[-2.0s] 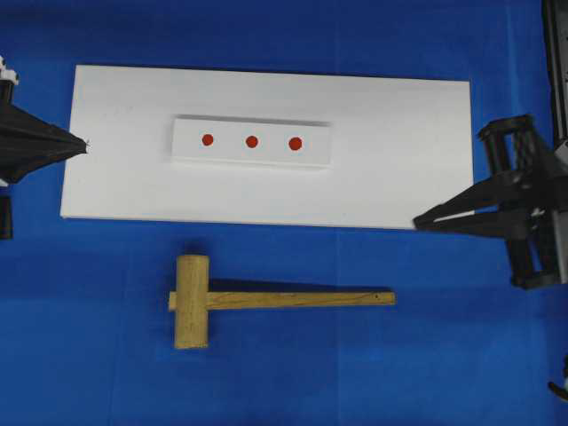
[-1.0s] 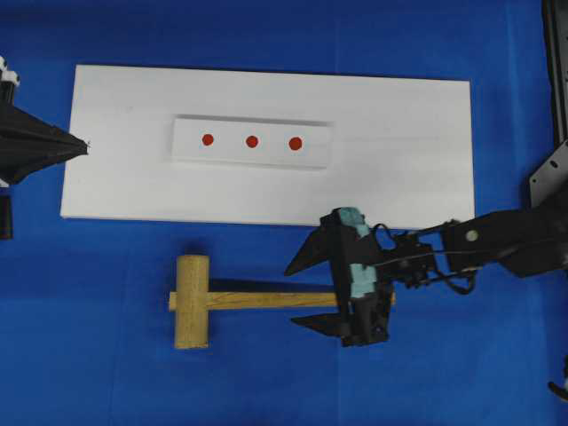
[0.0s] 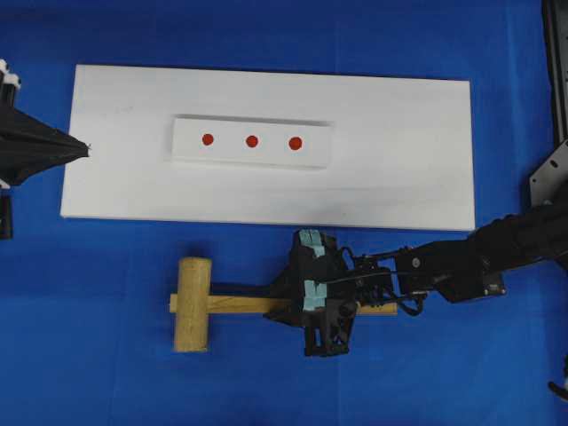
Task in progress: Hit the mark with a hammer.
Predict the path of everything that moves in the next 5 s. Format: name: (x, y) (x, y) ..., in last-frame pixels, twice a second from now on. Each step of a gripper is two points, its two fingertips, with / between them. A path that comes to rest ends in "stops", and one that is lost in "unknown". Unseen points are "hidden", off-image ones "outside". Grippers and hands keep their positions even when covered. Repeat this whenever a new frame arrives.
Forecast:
wooden mallet: (283, 305) (284, 308) (281, 286) (274, 231) (274, 168) (266, 147) (264, 134) stops
left gripper: (90, 146)/(90, 155) (90, 147)/(90, 156) (90, 148)/(90, 156) (90, 148)/(90, 157) (91, 148)/(91, 157) (91, 149)/(91, 158) (92, 146)/(91, 160) (95, 125)/(89, 168) (117, 114)/(112, 165) (151, 108)/(151, 157) (178, 105)/(181, 151)
right gripper: (264, 292)/(264, 315) (260, 298)/(262, 320) (256, 277)/(259, 299) (252, 220)/(253, 241) (249, 156)/(248, 178) (241, 135)/(245, 159) (236, 122)/(243, 147) (236, 120)/(243, 145) stops

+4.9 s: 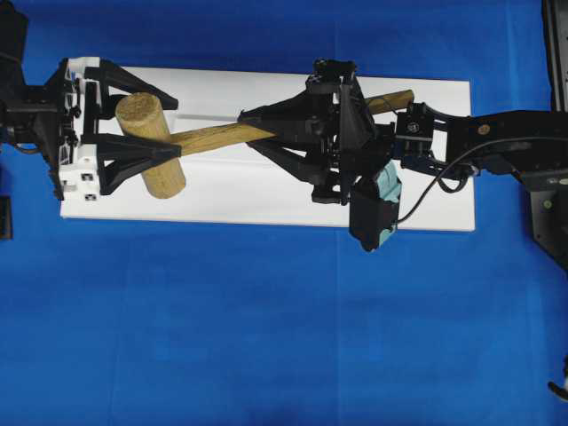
wooden mallet: (264, 130) (264, 131) (264, 133) (264, 135) (261, 156) (260, 157) (260, 154) (268, 155) (287, 160) (303, 166) (304, 133)
left gripper: (177, 104)/(181, 151) (178, 108)/(181, 151) (179, 113)/(182, 152) (179, 117)/(182, 153) (181, 131)/(180, 170) (181, 132)/(179, 172) (180, 130)/(179, 171) (161, 128)/(160, 173) (114, 122)/(111, 178) (74, 120)/(70, 183) (70, 122)/(66, 184)
right gripper: (238, 118)/(245, 142) (244, 114)/(251, 147) (250, 110)/(257, 152) (257, 106)/(263, 157) (263, 120)/(268, 172) (264, 136)/(265, 167) (264, 146)/(263, 162) (272, 147)/(270, 163) (291, 151)/(289, 167) (307, 158)/(304, 174) (307, 127)/(303, 142)

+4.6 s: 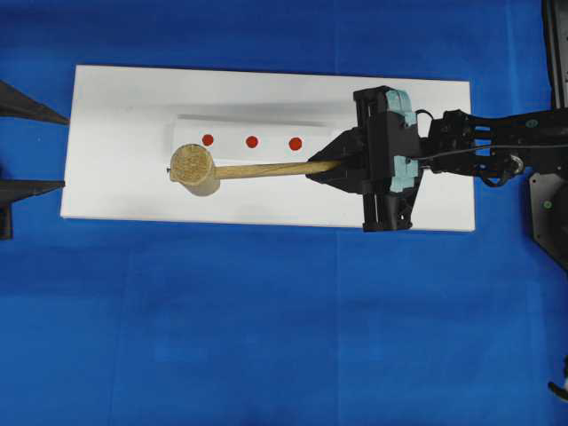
wooden mallet: (304, 169) (304, 126) (304, 123) (301, 146) (330, 126) (355, 122) (354, 141) (365, 133) (382, 141) (390, 148) (391, 140)
right gripper: (308, 160)/(305, 176) (307, 121)/(303, 135) (307, 117)/(302, 133) (308, 141)/(304, 155) (333, 120)/(328, 136) (356, 116)/(350, 132) (355, 136)/(350, 150) (365, 126)/(359, 142) (385, 135)/(378, 151) (395, 143)/(387, 159) (396, 134)/(387, 151)

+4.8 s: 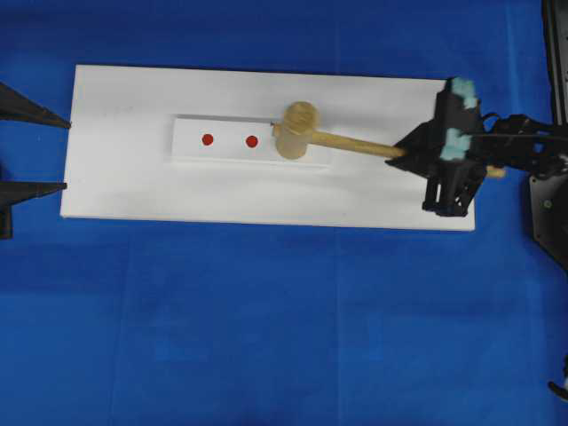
wooden mallet: (389, 151) (394, 124) (319, 145) (275, 154) (254, 158) (254, 158) (254, 159) (254, 159) (239, 180) (234, 184) (230, 182)
left gripper: (71, 125)/(67, 185) (71, 125)/(67, 185) (71, 125)/(67, 185) (79, 125)/(76, 185) (99, 123)/(97, 183) (153, 126)/(153, 182) (162, 132)/(163, 178) (168, 136)/(169, 176) (163, 129)/(168, 171) (163, 135)/(167, 164) (163, 145)/(166, 155)
right gripper: (393, 146)/(385, 162) (400, 119)/(389, 137) (325, 138)/(320, 155) (283, 147)/(280, 164) (263, 151)/(260, 168) (263, 151)/(260, 168) (263, 151)/(260, 168) (263, 151)/(260, 169) (259, 140)/(259, 184) (258, 136)/(258, 186) (257, 134)/(257, 184)

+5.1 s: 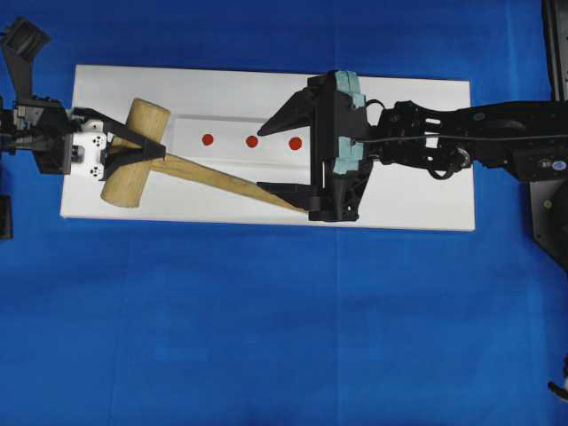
wooden mallet: (230, 182) (227, 171) (234, 165) (236, 161) (240, 162) (287, 167) (300, 172) (289, 248) (277, 304) stops
left gripper: (163, 147)/(166, 154) (169, 139)/(169, 147) (170, 141)/(170, 148) (171, 142)/(171, 149) (172, 143)/(172, 151) (131, 132)/(136, 144) (107, 127)/(112, 144) (104, 116)/(107, 153) (104, 108)/(107, 159) stops
right gripper: (257, 134)/(257, 184) (248, 151)/(247, 197) (248, 156)/(246, 181) (248, 154)/(245, 176) (248, 154)/(245, 175) (290, 158)/(287, 178) (302, 162)/(299, 183) (292, 237)/(291, 258) (279, 292)/(279, 313) stops

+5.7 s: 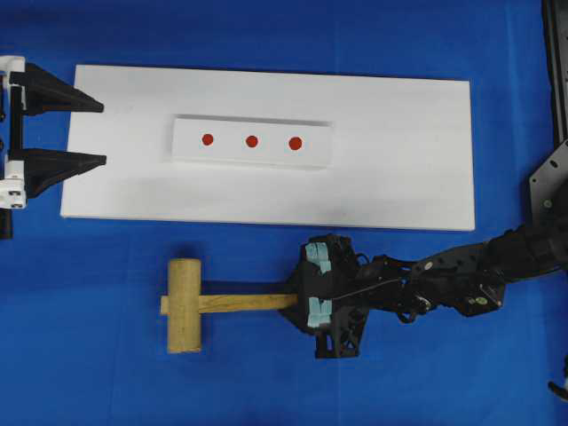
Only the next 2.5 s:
left gripper: (104, 107)/(106, 160) (104, 107)/(106, 160) (101, 111)/(103, 163) (85, 113)/(87, 166) (64, 116)/(63, 171) (49, 128)/(47, 183)
right gripper: (281, 289)/(279, 310) (268, 278)/(275, 327) (280, 223)/(285, 279) (349, 162)/(352, 221) (426, 135)/(429, 195) (459, 138)/(459, 194)

